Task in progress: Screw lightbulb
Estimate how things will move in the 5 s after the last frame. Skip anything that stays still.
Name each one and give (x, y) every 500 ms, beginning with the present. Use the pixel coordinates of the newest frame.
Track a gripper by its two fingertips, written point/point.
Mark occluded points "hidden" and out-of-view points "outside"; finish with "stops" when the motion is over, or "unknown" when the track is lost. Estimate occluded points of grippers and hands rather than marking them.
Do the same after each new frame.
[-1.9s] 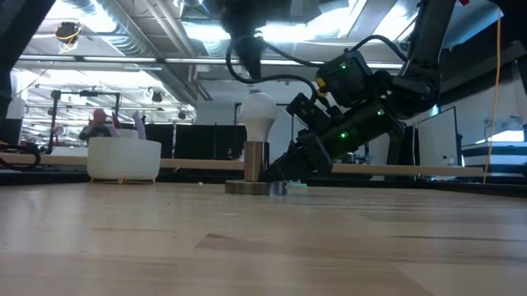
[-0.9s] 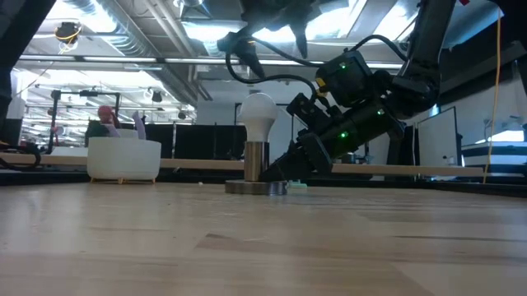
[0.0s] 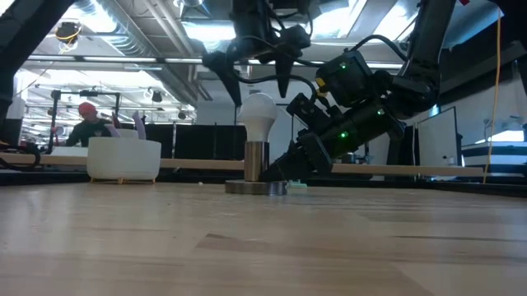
robot's left gripper: (241, 107)/(282, 99) (238, 119)/(279, 114) (246, 118)/(272, 114) (259, 118)/(260, 114) (276, 118)/(250, 119) (275, 118)/(250, 118) (276, 118)/(255, 117) (277, 118)/(256, 117) (267, 125)/(249, 113) (267, 125)/(250, 113) (254, 85)/(252, 72)

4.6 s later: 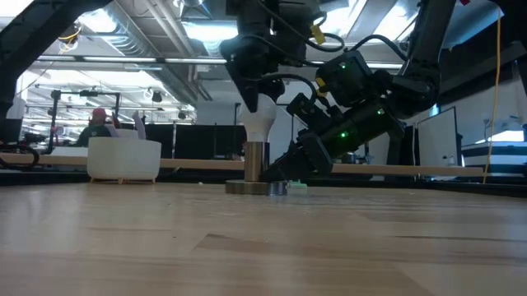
white light bulb: (258, 116) (258, 116) (258, 116) (261, 116) (266, 116) (267, 116) (268, 116) (268, 116) (269, 115) (266, 87) (261, 60)
metal lamp base with socket: (256, 173) (256, 173) (256, 173) (259, 173) (265, 173) (266, 173) (266, 173) (266, 173) (266, 172) (264, 145) (264, 120)
robot's left gripper: (269, 125)/(254, 113) (253, 63)/(254, 48) (241, 26)/(252, 14) (227, 91)/(241, 76) (222, 129)/(234, 124) (245, 146)/(259, 146) (258, 160)/(275, 159) (264, 169)/(280, 169) (263, 173)/(272, 174) (259, 155)/(266, 154) (260, 96)/(268, 89)
robot's right gripper: (263, 189)/(266, 185) (263, 189)/(266, 185) (262, 187)/(266, 185) (264, 184)/(267, 182) (269, 181)/(272, 180) (272, 143)/(274, 148) (269, 138)/(271, 141) (266, 134)/(269, 137) (265, 130)/(269, 133) (285, 118)/(286, 122) (281, 39)/(282, 59)

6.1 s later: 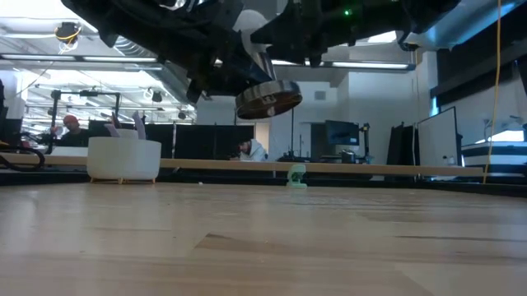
white light bulb: (251, 31) (253, 25) (252, 15) (250, 1) (278, 2) (262, 43) (234, 94) (223, 114) stops
metal lamp base with socket: (266, 90) (268, 87) (271, 76) (278, 57) (298, 67) (273, 106) (236, 153) (221, 172) stops
robot's left gripper: (261, 91)/(268, 82) (263, 85)/(271, 75) (265, 81)/(271, 72) (272, 49)/(274, 37) (275, 36)/(276, 28) (272, 49)/(273, 47) (268, 61)/(269, 56) (236, 35)/(237, 7) (195, 112)/(200, 102) (195, 155)/(201, 154) (202, 155)/(209, 156)
robot's right gripper: (250, 39)/(259, 54) (249, 37)/(257, 54) (249, 34)/(251, 45) outside outside/(249, 12) (257, 28)/(250, 50) (254, 38)/(251, 58) (280, 31)/(278, 47) (279, 111)/(280, 116) (254, 149)/(260, 152) (239, 156)/(249, 157)

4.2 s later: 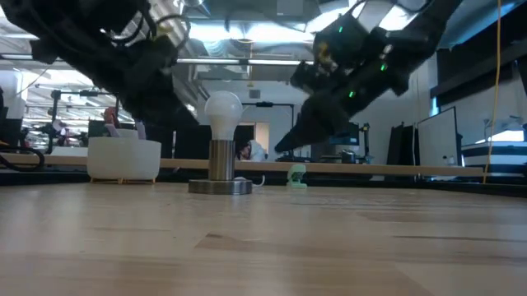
white light bulb: (223, 114) (223, 114) (225, 115) (230, 115) (243, 116) (248, 116) (247, 106) (241, 66) (240, 33) (240, 14) (240, 13)
metal lamp base with socket: (221, 172) (221, 172) (223, 172) (228, 172) (242, 173) (247, 173) (246, 162) (243, 121) (248, 94) (251, 80) (250, 81)
robot's left gripper: (193, 131)/(198, 126) (200, 156)/(206, 155) (205, 169)/(212, 169) (230, 176)/(239, 176) (245, 176)/(255, 177) (252, 174)/(261, 174) (251, 169)/(257, 170) (247, 132)/(254, 130) (250, 91)/(256, 84) (258, 82)/(265, 73) (257, 82)/(264, 73)
robot's right gripper: (273, 147)/(275, 148) (252, 146)/(260, 149) (231, 161)/(242, 163) (228, 160)/(237, 164) (226, 160)/(234, 165) (221, 152)/(230, 160) (229, 134)/(237, 143) (275, 103)/(277, 111) (251, 25)/(250, 52) (237, 19)/(247, 40) (229, 35)/(240, 50)

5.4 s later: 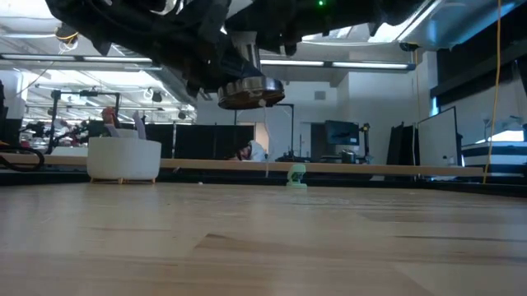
white light bulb: (240, 12) (240, 18) (244, 2) hidden hidden hidden hidden hidden hidden hidden hidden
metal lamp base with socket: (249, 81) (249, 84) (251, 55) (261, 18) (265, 21) (256, 32) (254, 39) (261, 26) (268, 13) (274, 4) (268, 15)
robot's left gripper: (255, 87)/(262, 79) (255, 88)/(262, 80) (259, 61)/(262, 50) (275, 5)/outside (276, 13)/outside (258, 36)/(265, 24) (258, 42)/(267, 30) (273, 37)/(281, 25) (278, 23)/(284, 8) outside (279, 8)/outside
robot's right gripper: (225, 23)/(235, 39) (222, 13)/(232, 33) outside/(235, 2) outside outside outside outside outside outside outside outside

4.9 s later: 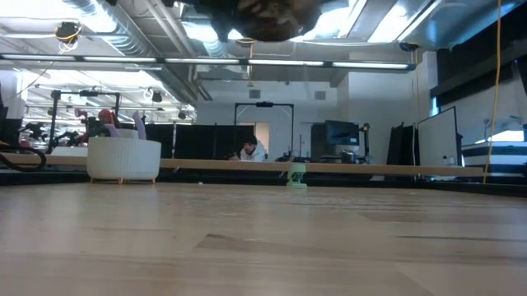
metal lamp base with socket: (273, 12) (248, 23) (248, 26) (248, 27) (258, 17) (261, 6) (263, 2) (262, 12) (255, 20) (253, 17) (260, 14)
robot's left gripper: outside (252, 23)/(263, 14) (251, 26)/(262, 17) (251, 27)/(263, 18) (259, 21)/(268, 12) outside outside outside (253, 28)/(263, 19) (253, 25)/(264, 14) (262, 13)/(275, 2)

